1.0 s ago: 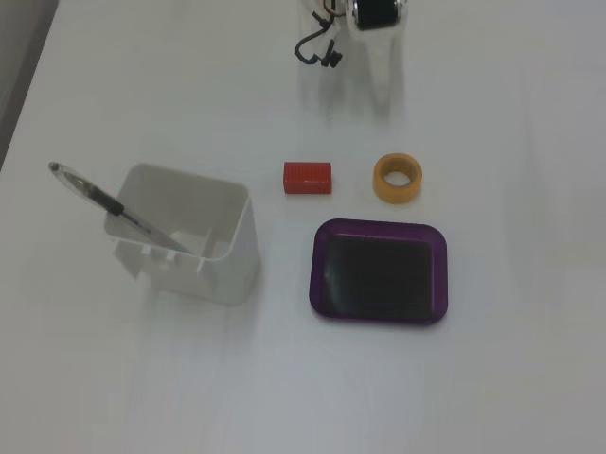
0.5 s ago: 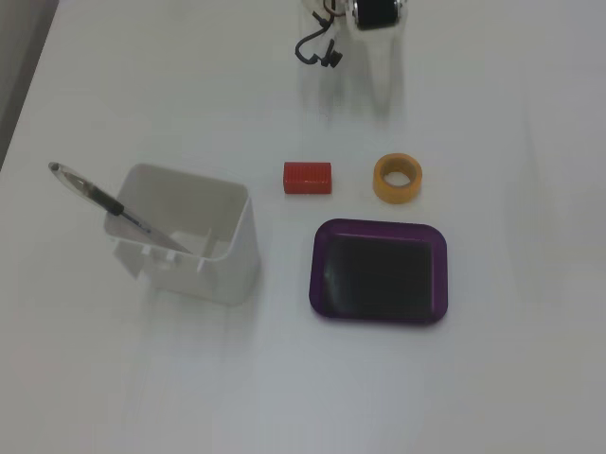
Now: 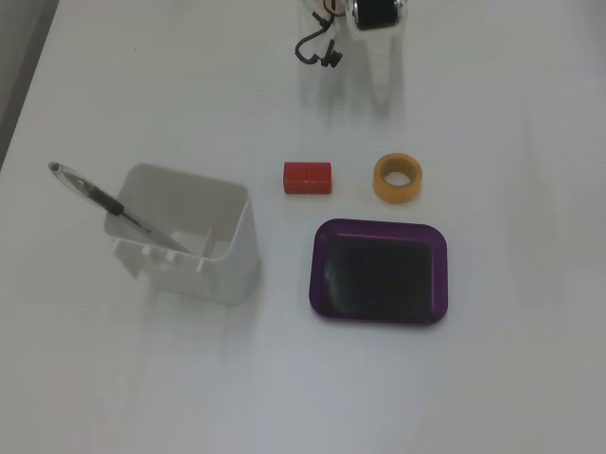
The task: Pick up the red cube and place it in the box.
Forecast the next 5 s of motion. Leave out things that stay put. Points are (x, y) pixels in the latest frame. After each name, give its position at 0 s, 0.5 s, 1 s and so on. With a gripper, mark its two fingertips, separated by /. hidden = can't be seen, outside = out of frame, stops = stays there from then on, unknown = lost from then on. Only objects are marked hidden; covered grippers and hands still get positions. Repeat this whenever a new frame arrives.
red block: (308, 178) (308, 178) (308, 178) (308, 178) (308, 178) (308, 178) (308, 176) (308, 173) (309, 172) (326, 174) (366, 180)
gripper: (378, 106)/(378, 106) (378, 106)/(378, 106) (380, 106)/(380, 106) (373, 102)/(374, 102) (341, 95)/(341, 98) (336, 110)/(337, 128) (333, 143)/(333, 166) (308, 152)/(304, 176) (307, 160)/(303, 184) (309, 163)/(308, 169) (389, 134)/(392, 138)

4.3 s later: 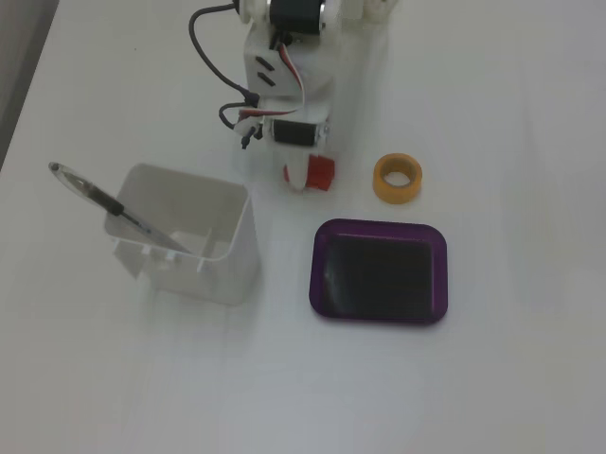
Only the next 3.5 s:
red block: (310, 171) (350, 177) (390, 183) (431, 189) (384, 230) (356, 254) (357, 260) (357, 260)
gripper: (306, 165)/(305, 176) (331, 152)/(331, 158) (412, 132)/(416, 135) (421, 194)/(422, 199) (361, 249)/(360, 255) (349, 253)/(348, 259) (354, 246)/(350, 265) (383, 144)/(381, 158)

